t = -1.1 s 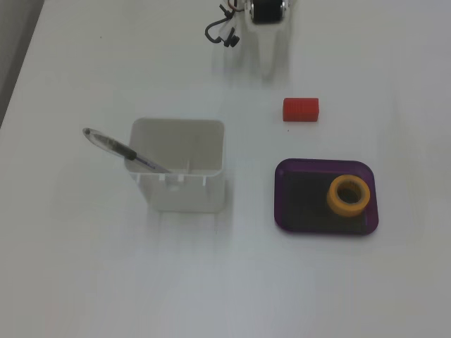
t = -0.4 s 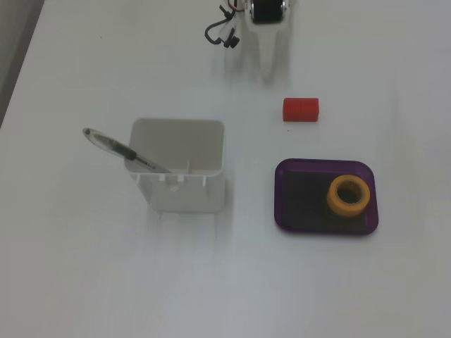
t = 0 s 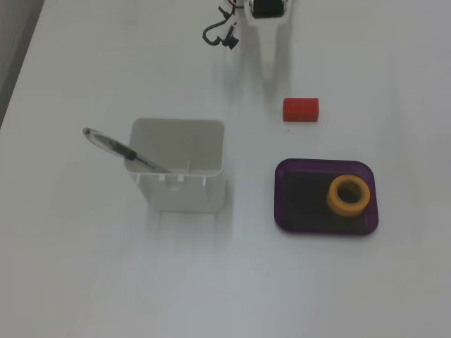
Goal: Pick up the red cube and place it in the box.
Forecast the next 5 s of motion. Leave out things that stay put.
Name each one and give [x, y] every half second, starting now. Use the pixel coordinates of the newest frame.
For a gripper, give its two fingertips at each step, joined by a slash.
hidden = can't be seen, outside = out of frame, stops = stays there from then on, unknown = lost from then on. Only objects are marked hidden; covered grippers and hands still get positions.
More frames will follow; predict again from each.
red block: [301, 110] [301, 110] [301, 110] [302, 109] [302, 108] [309, 109] [333, 124] [325, 168] [308, 174] stops
white robot gripper: [268, 77]/[268, 72] [290, 83]/[288, 75] [311, 138]/[312, 103] [305, 132]/[307, 102] [299, 125]/[302, 101] [301, 122]/[304, 103] [326, 139]/[325, 121] [318, 186]/[318, 162] [300, 189]/[300, 166] stops

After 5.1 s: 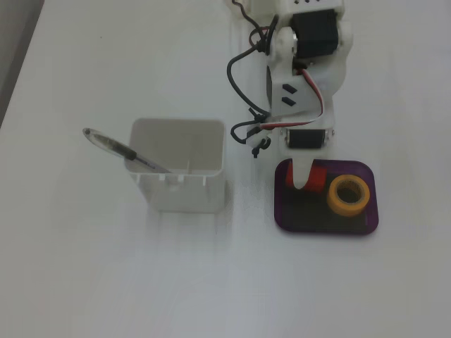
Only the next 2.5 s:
white robot gripper: [300, 189]/[300, 163] [282, 127]/[283, 110] [265, 65]/[265, 56] [255, 34]/[255, 31] [256, 51]/[256, 48] [256, 69]/[256, 64]

